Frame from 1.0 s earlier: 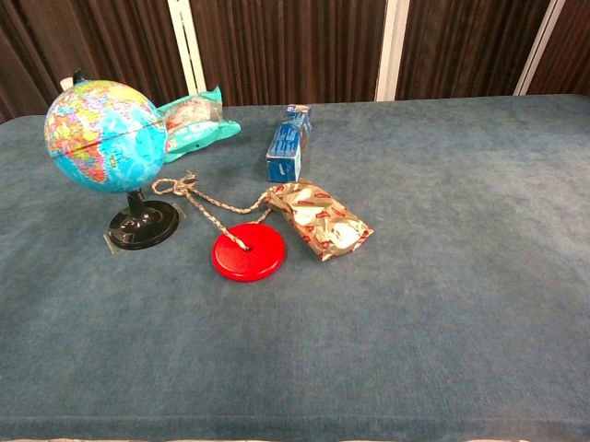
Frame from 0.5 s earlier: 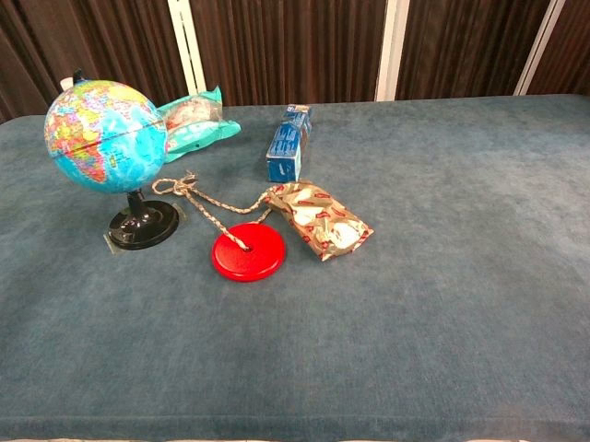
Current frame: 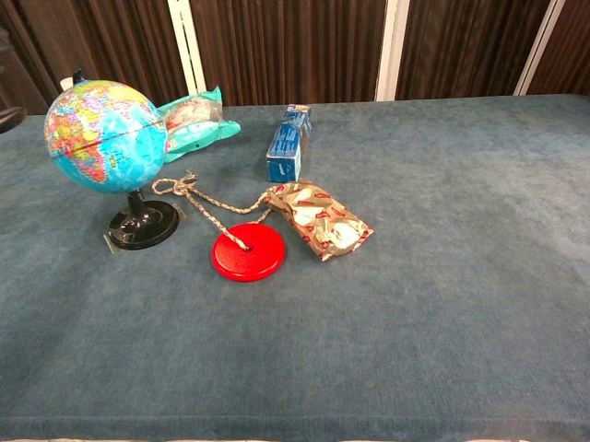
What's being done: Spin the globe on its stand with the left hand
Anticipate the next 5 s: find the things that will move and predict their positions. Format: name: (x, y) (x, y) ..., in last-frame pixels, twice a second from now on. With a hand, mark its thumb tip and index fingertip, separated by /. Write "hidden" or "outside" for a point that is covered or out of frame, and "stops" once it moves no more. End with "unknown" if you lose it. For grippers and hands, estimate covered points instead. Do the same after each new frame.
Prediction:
colorful desk globe: (112, 150) (112, 150) (115, 145) (122, 141) (122, 140) (119, 144) (113, 149) (112, 150) (112, 150) (112, 150) (118, 143)
left black robot hand: (24, 111)/(11, 47) (78, 122)/(60, 60) (73, 123)/(53, 61) (65, 134)/(45, 71) (62, 136)/(44, 76) (55, 136)/(36, 76) outside (17, 72)/(17, 30) (97, 107)/(80, 50) (91, 111)/(73, 55) (77, 115)/(53, 58)

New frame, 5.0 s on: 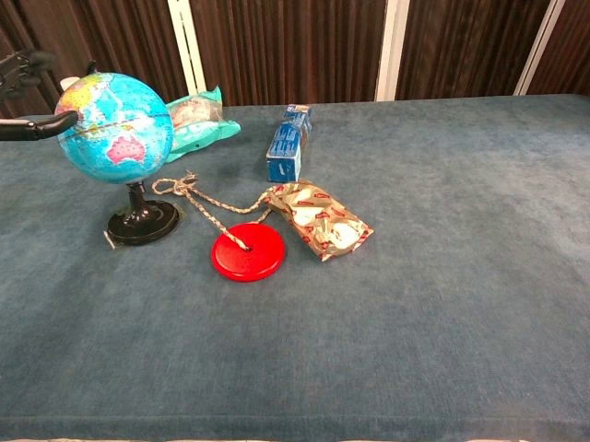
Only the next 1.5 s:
left black robot hand: (77, 115)/(53, 58) (65, 122)/(40, 65) (43, 125)/(18, 66) outside

